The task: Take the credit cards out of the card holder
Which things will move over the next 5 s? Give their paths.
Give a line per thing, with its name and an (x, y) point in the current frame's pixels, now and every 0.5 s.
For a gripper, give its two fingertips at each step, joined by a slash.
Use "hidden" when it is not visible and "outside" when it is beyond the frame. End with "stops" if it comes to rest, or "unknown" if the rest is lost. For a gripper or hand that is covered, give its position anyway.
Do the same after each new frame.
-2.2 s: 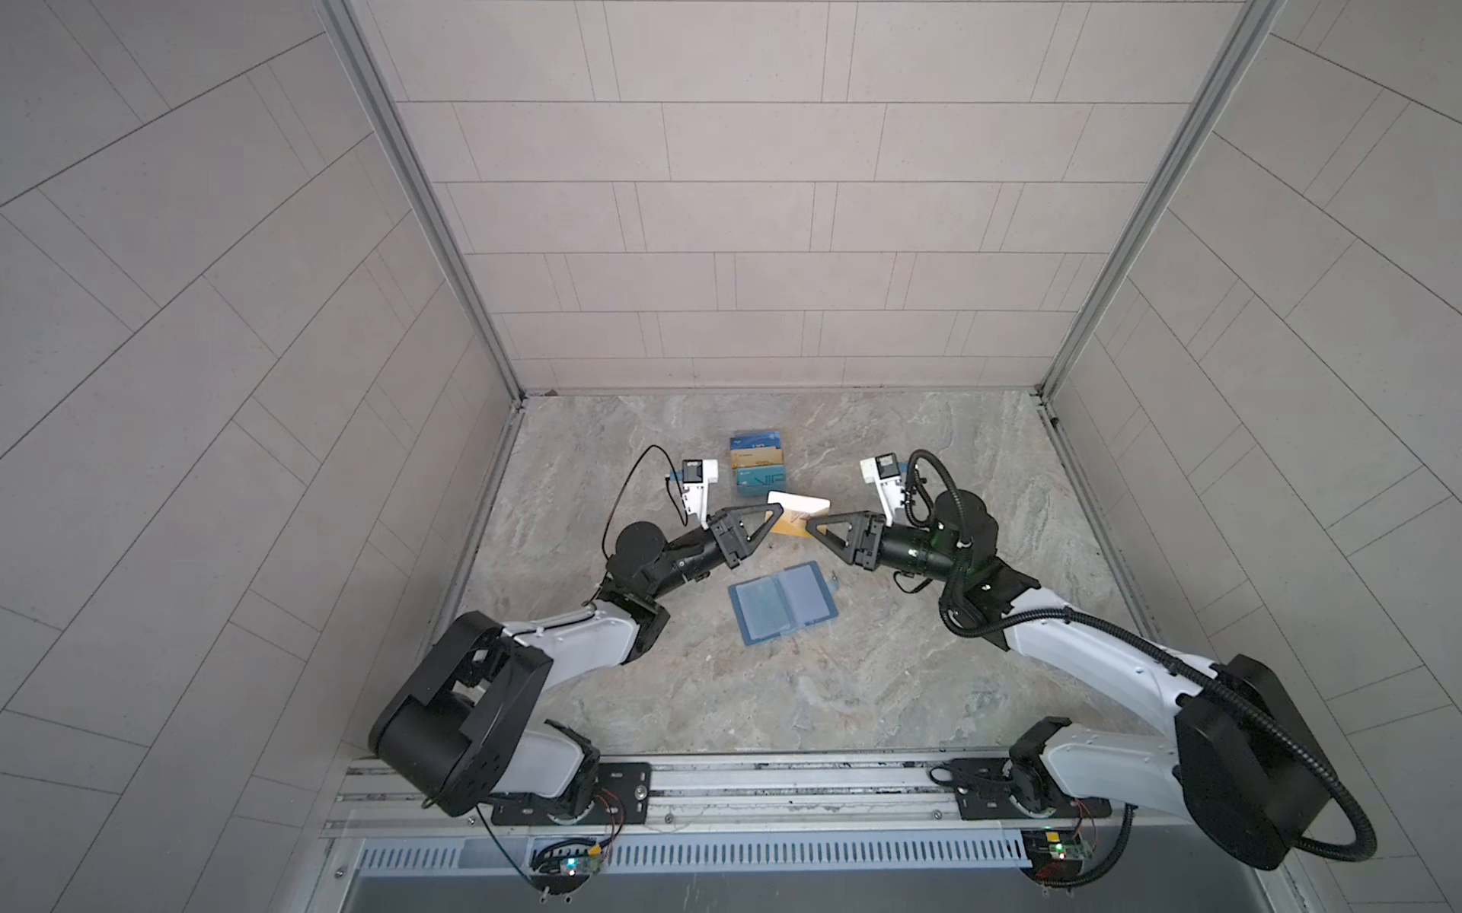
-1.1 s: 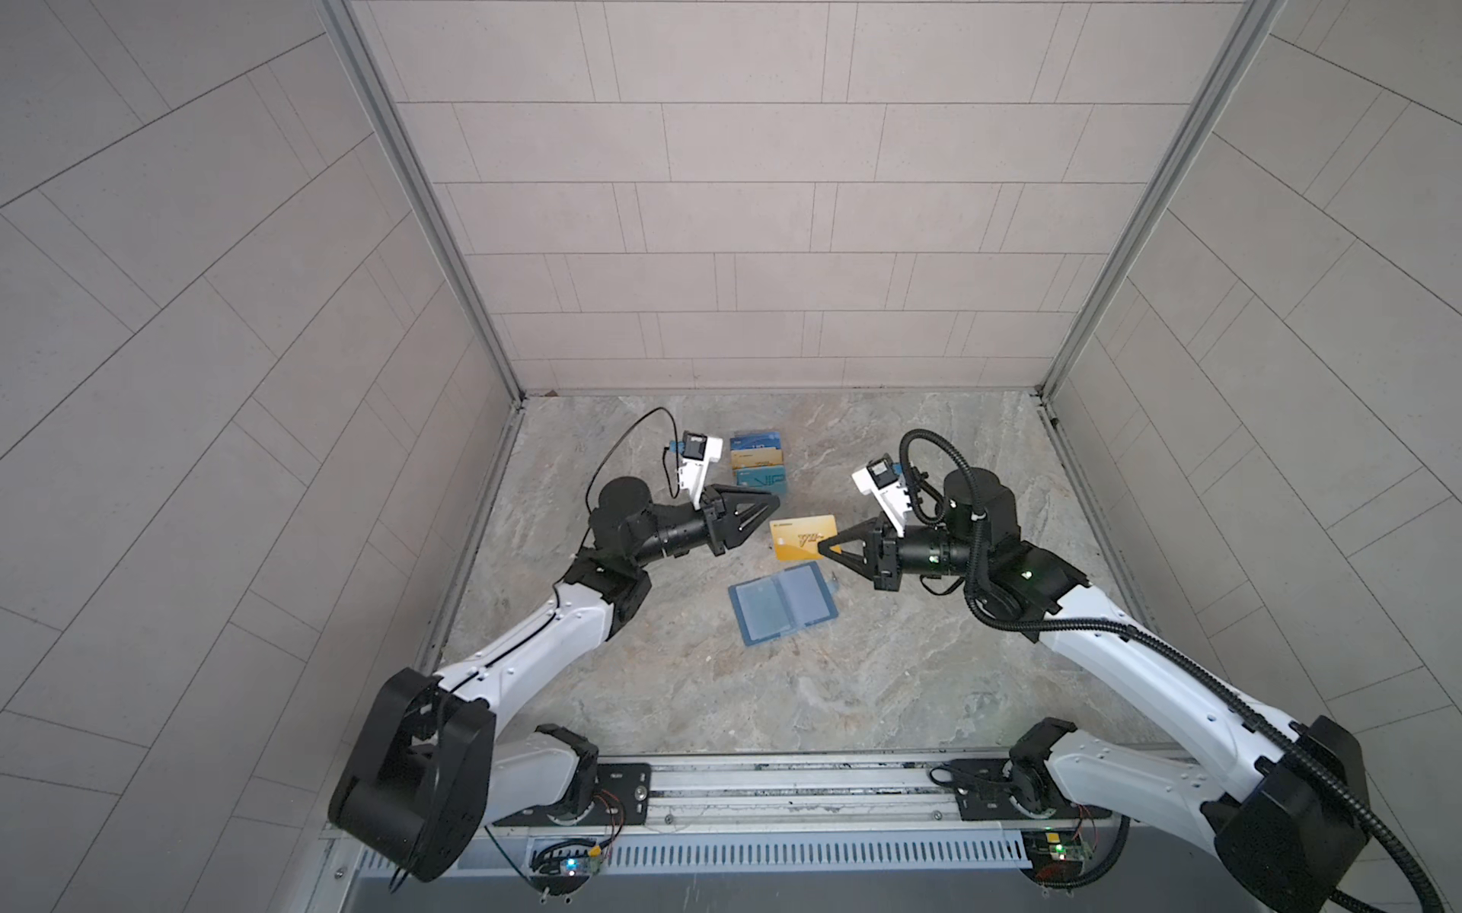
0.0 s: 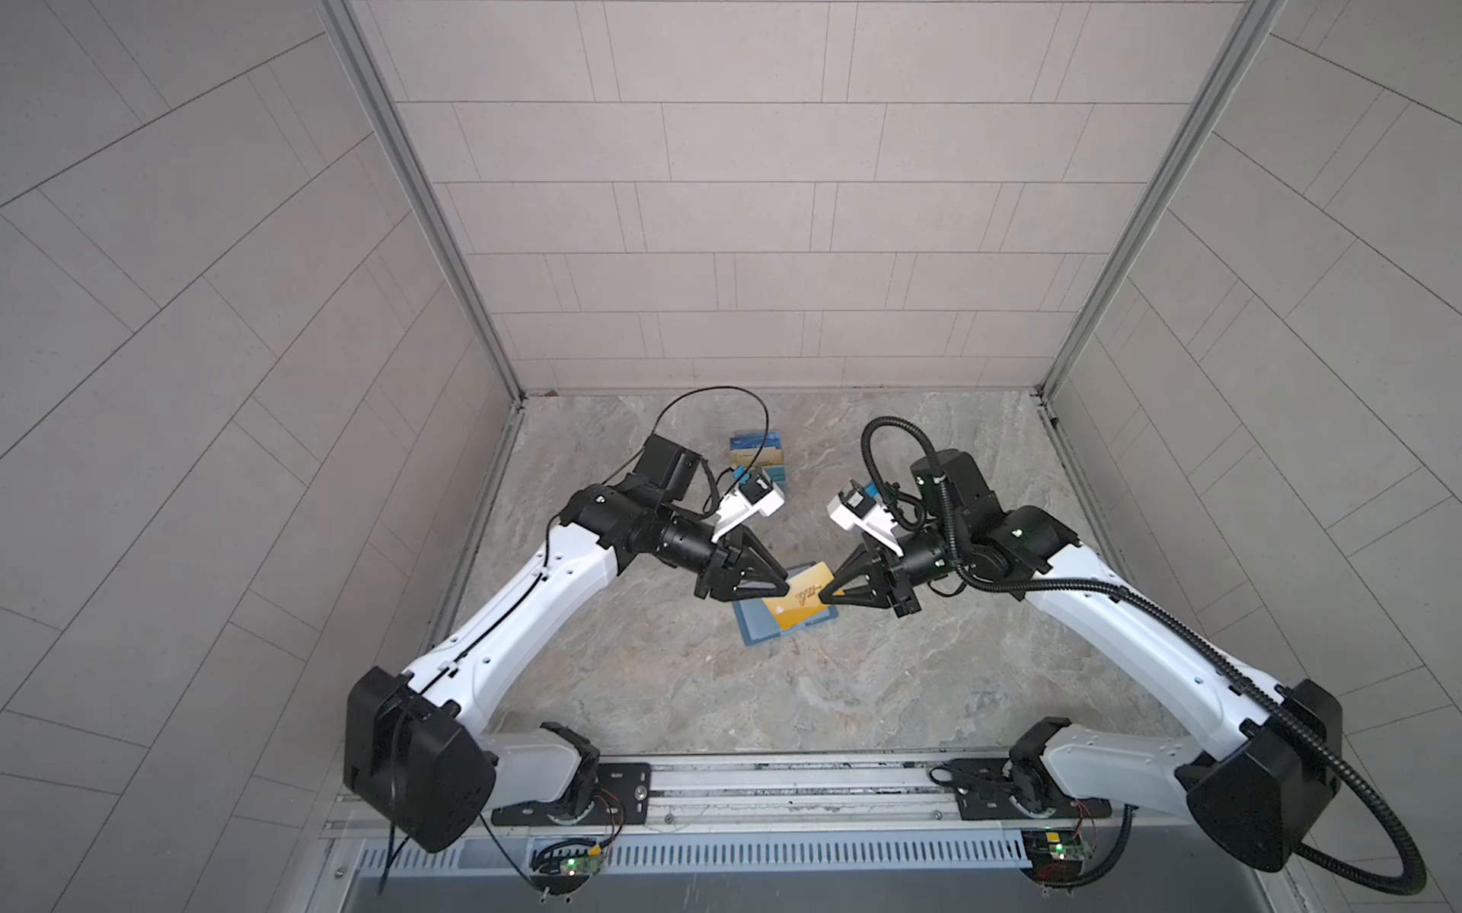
yellow credit card: (800, 596) (791, 598) (790, 596) (771, 550) (759, 499) (754, 458) stops
left gripper: (786, 575)/(788, 591) (786, 581)/(788, 593) (786, 584)/(786, 589) (764, 543)/(764, 547) (749, 496)/(748, 501) (742, 456)/(739, 460) (749, 450)/(746, 455) (752, 450)/(750, 454) stops
right gripper: (820, 593)/(820, 598) (811, 596)/(811, 600) (809, 592)/(811, 598) (813, 567)/(809, 584) (835, 555)/(837, 573) (858, 550)/(867, 566) (867, 554)/(876, 570) stops

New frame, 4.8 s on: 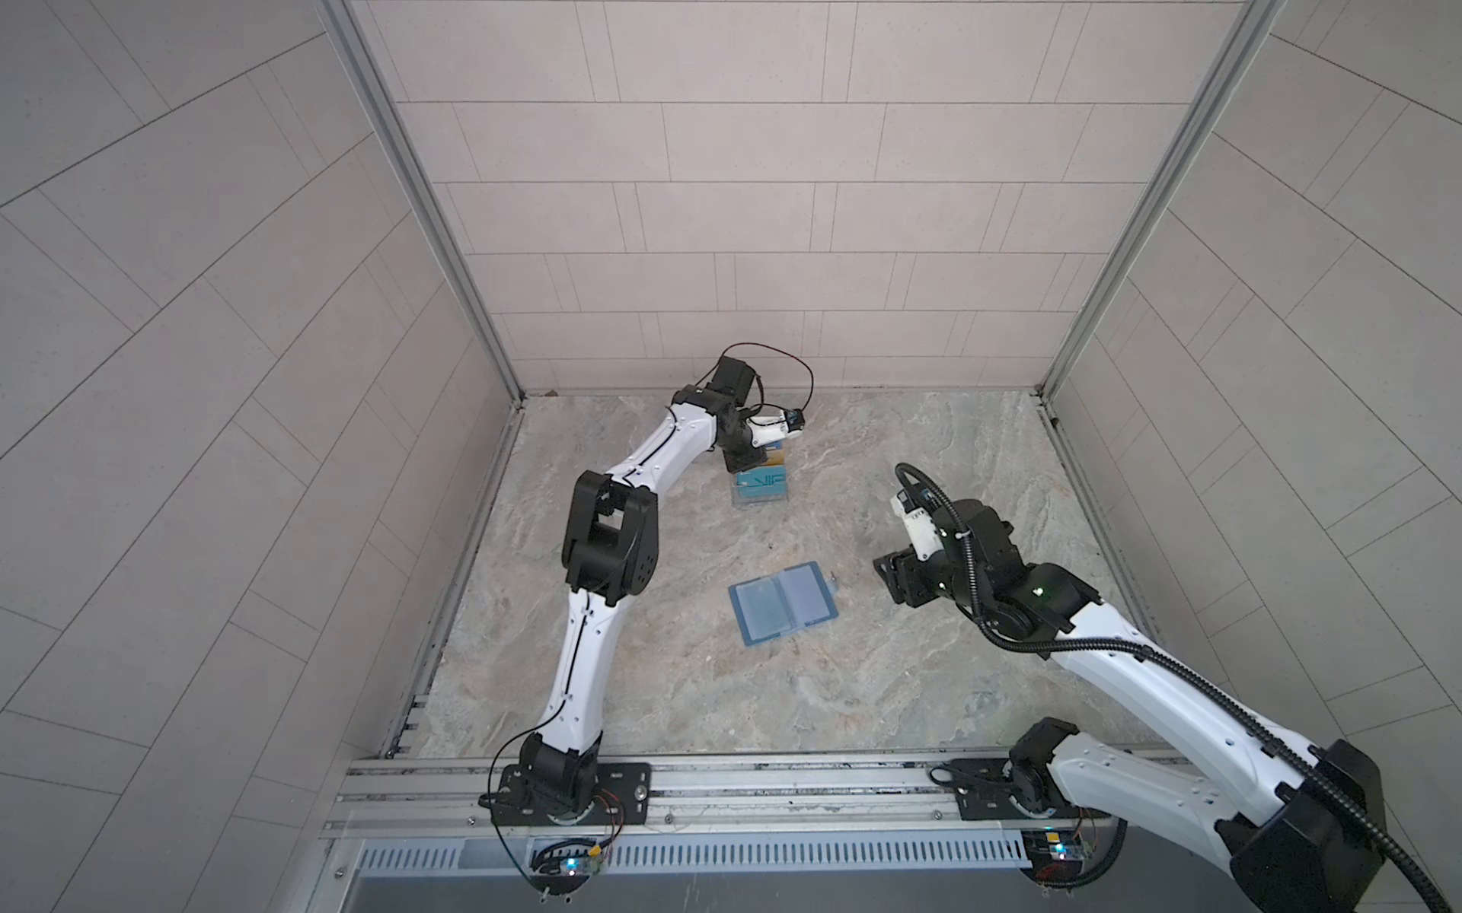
left gripper: (758, 456)/(756, 461) (761, 454)/(752, 463) (758, 450)/(749, 461) (742, 438)/(736, 452) (738, 534)/(731, 548) (738, 577)/(732, 589) (739, 591)/(734, 601) stops
right gripper: (875, 561)/(882, 577) (875, 561)/(882, 577) (875, 561)/(882, 577) (861, 573)/(870, 589) (827, 584)/(838, 600) (781, 608)/(793, 623) (757, 616)/(769, 630) (751, 615)/(762, 629) stops

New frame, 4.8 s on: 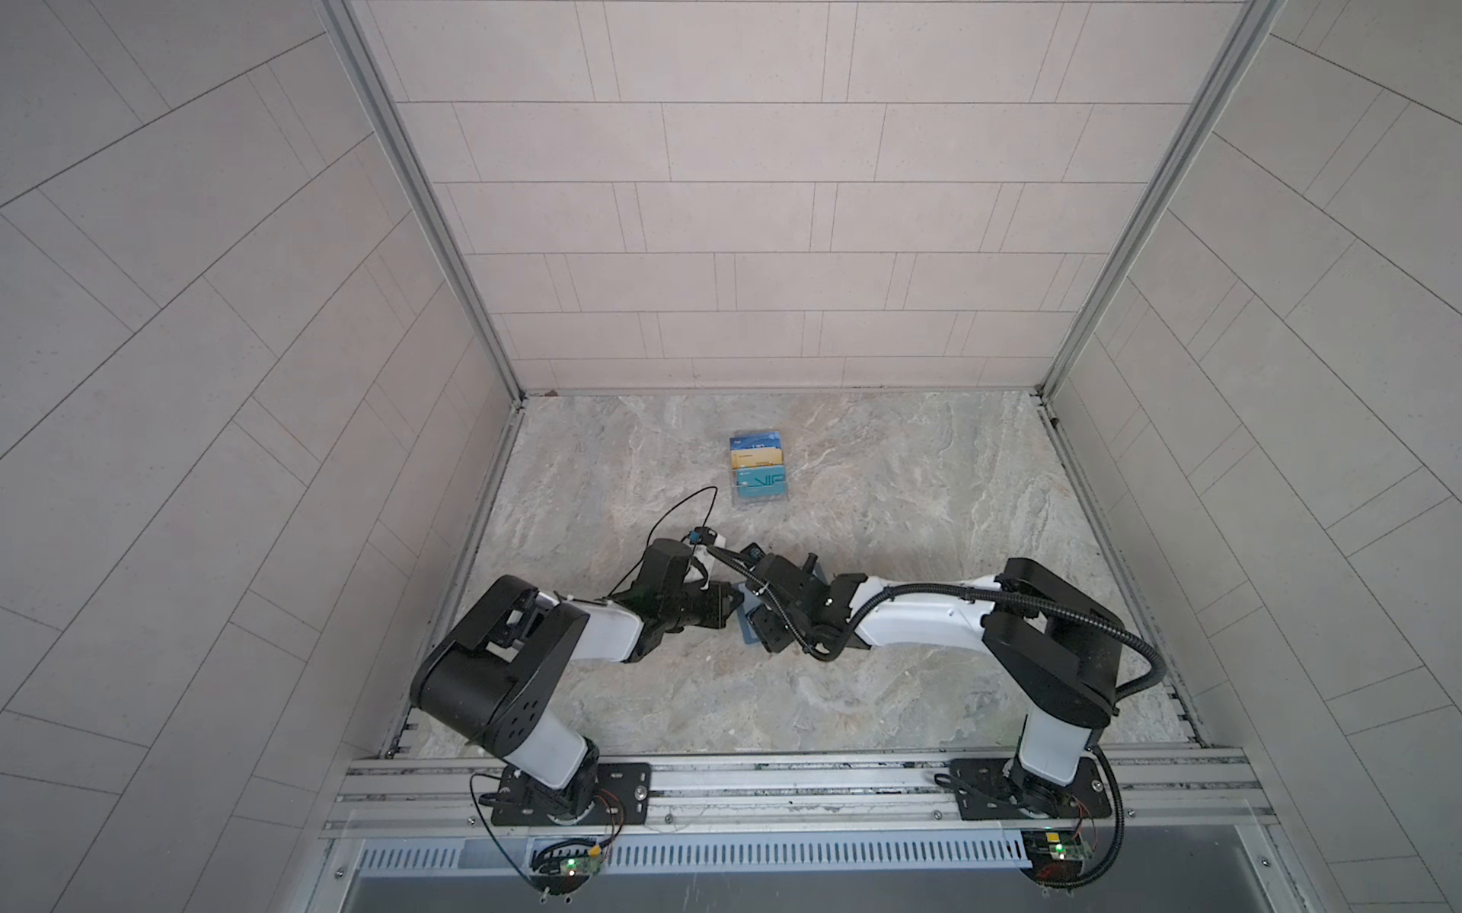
right gripper: (754, 616)/(758, 623) (756, 614)/(761, 621) (758, 612)/(763, 619) (770, 608)/(774, 615) (786, 600)/(790, 606) (801, 593)/(806, 600) (808, 588)/(814, 598) (807, 584)/(816, 599) (812, 591)/(820, 606) (816, 599)/(823, 613) (813, 608)/(819, 620)

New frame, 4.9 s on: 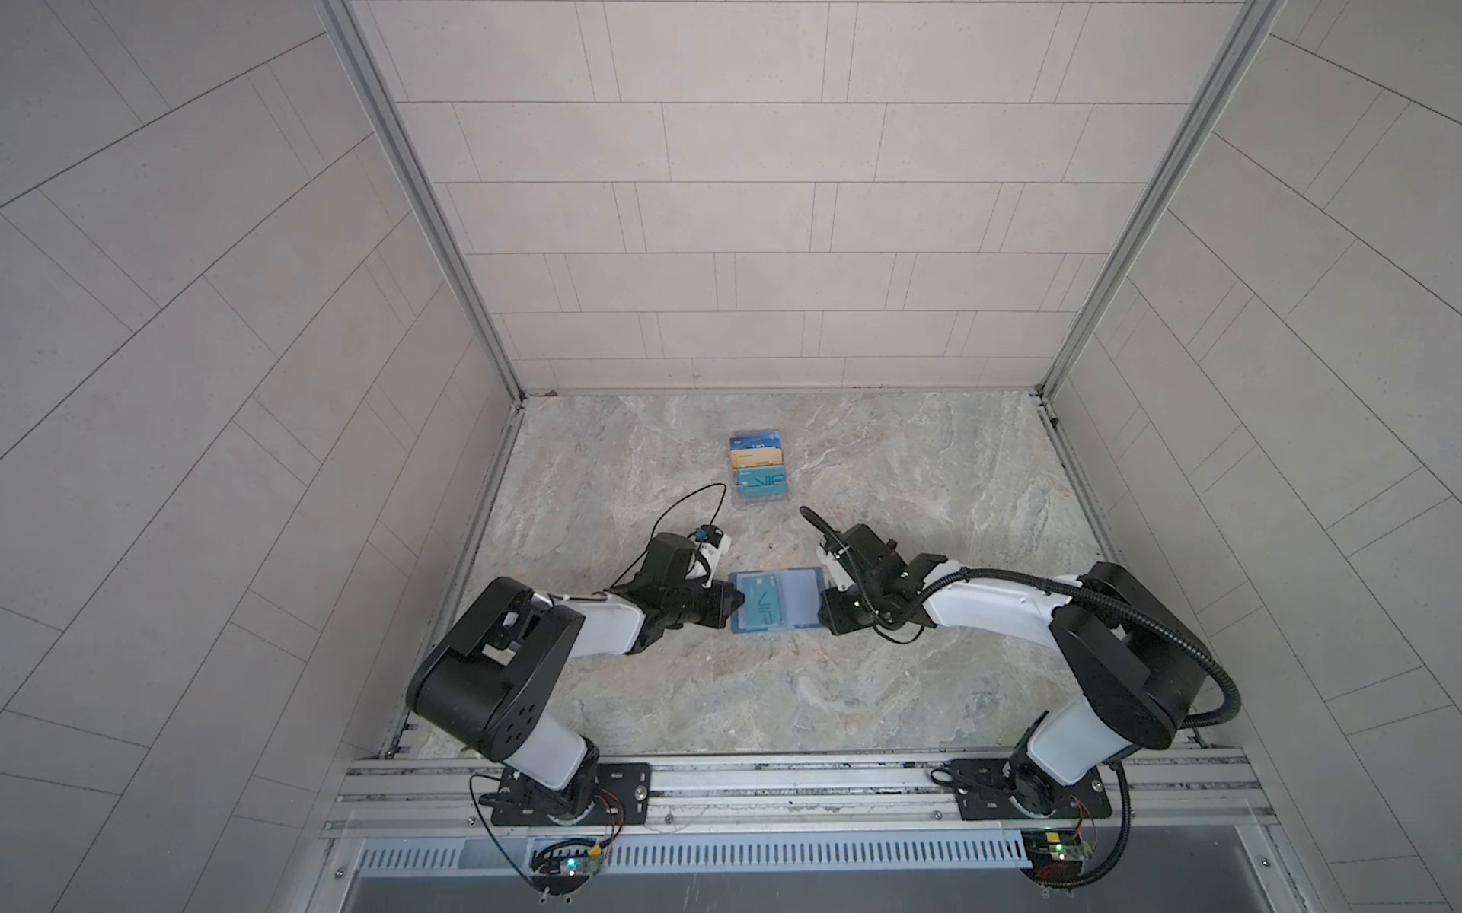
right gripper: (818, 609)/(825, 621) (793, 603)/(798, 615) (768, 598)/(772, 607) stops

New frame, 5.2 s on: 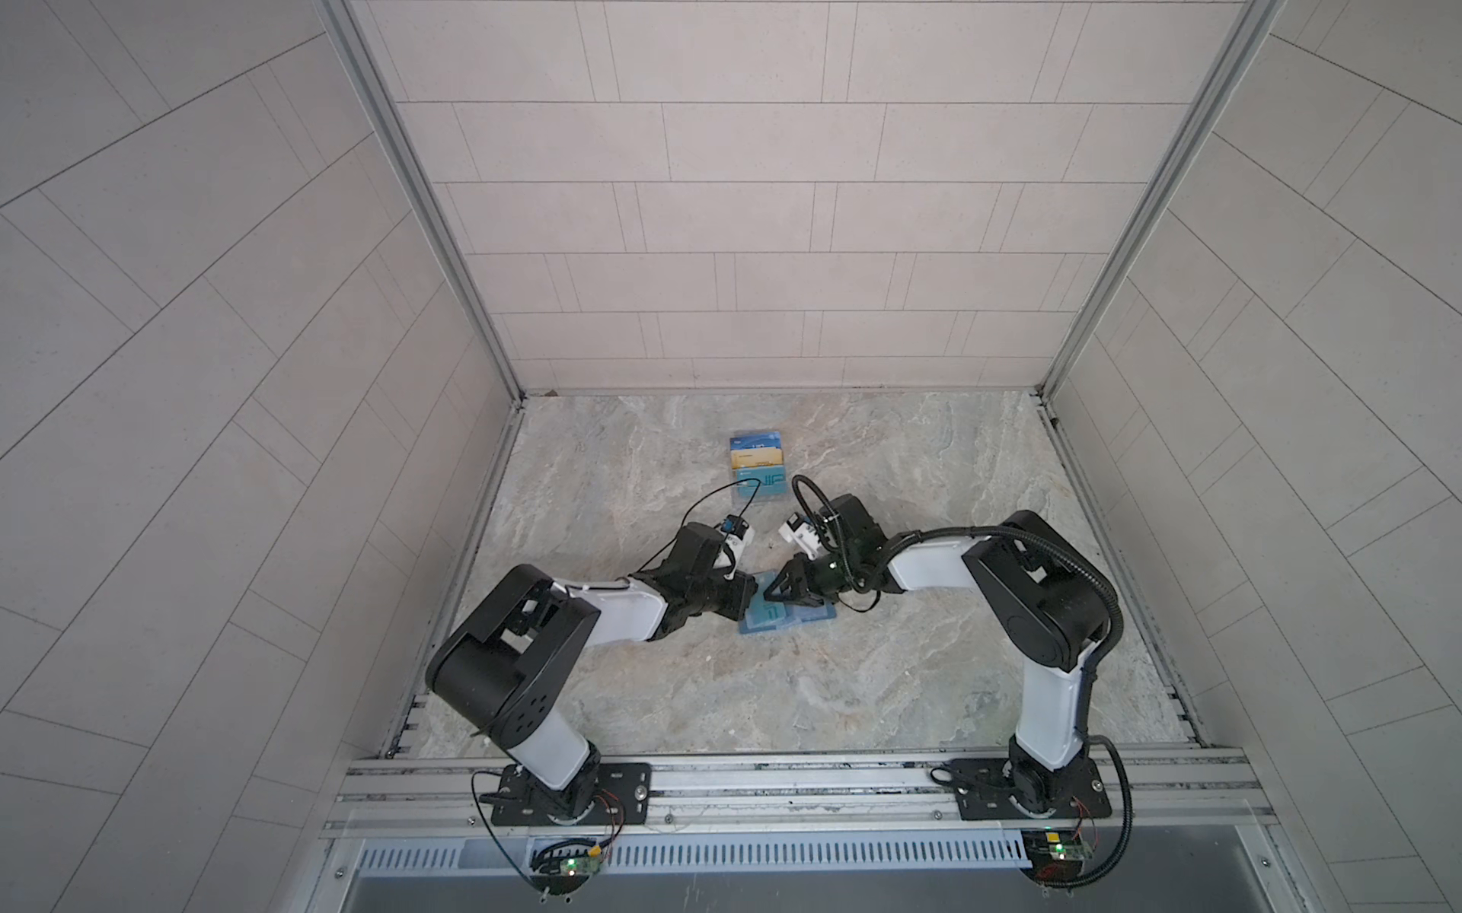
teal credit card: (765, 600) (769, 596) (772, 593) (771, 595) (768, 600) (768, 600) (768, 600) (769, 600) (774, 599) (781, 594) (791, 586)

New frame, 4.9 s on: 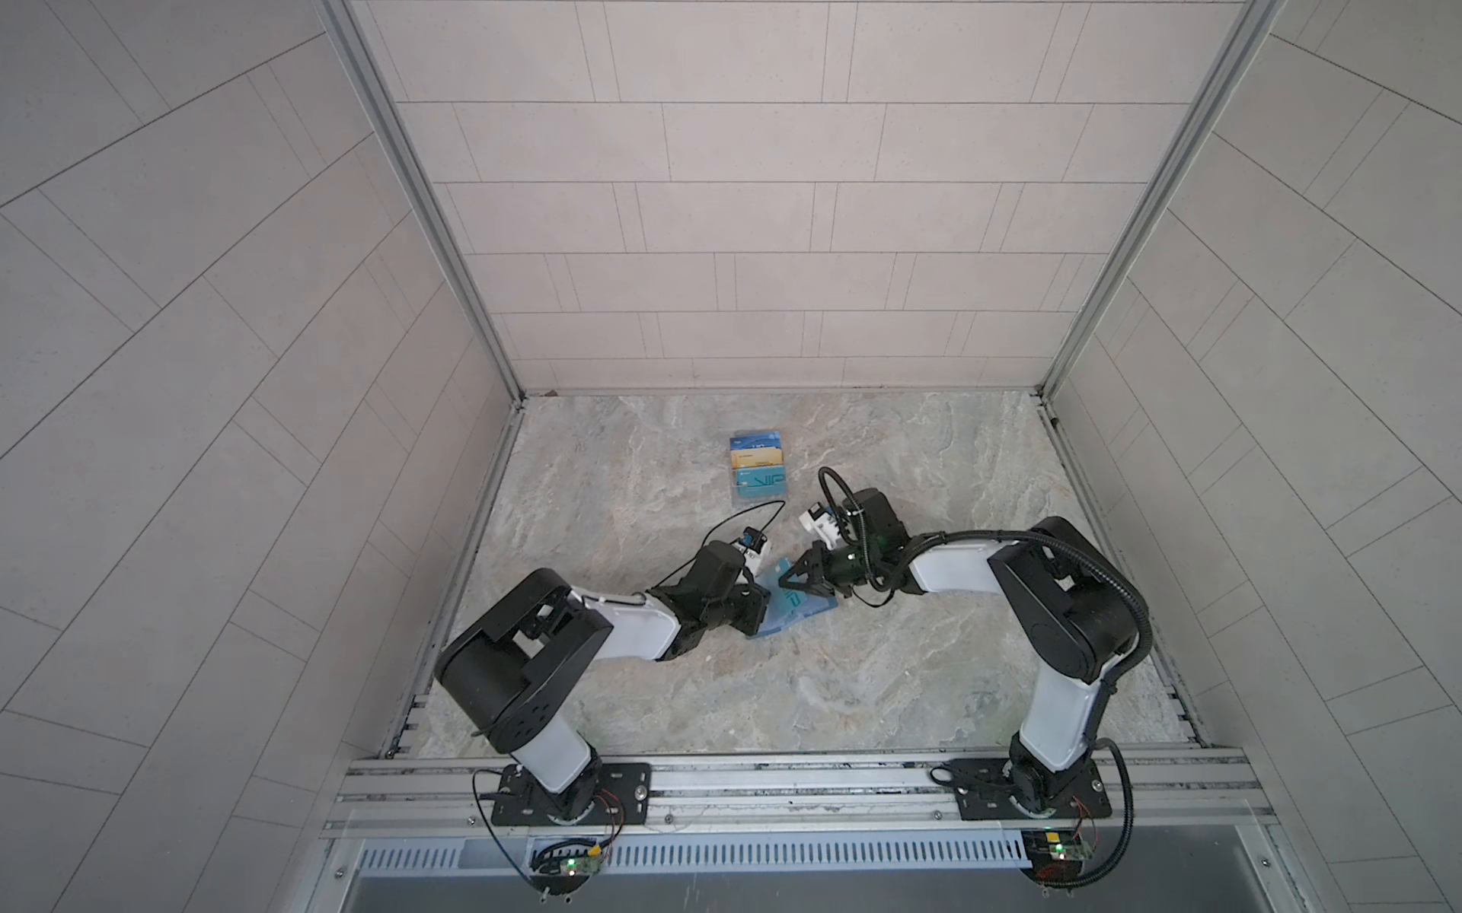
teal credit card: (786, 589) (805, 579) (810, 580) (809, 586) (802, 597) (796, 607) (795, 602) (797, 557) (801, 510) stops
left gripper: (768, 603)/(763, 612) (764, 608)/(759, 617) (762, 595)/(756, 607) (764, 585)/(758, 598) (772, 586)/(769, 598) (780, 586)/(779, 598) (783, 579)/(783, 589) (782, 539)/(783, 547) (782, 498)/(785, 503) stops
right gripper: (779, 580)/(781, 584) (798, 574)/(800, 579) (803, 577)/(805, 581) (801, 584)/(804, 589) (794, 594)/(797, 599) (787, 605)/(790, 610) (797, 593)/(799, 597) (805, 558)/(806, 563) (811, 524)/(811, 528) (814, 518)/(812, 522) (821, 518)/(819, 522)

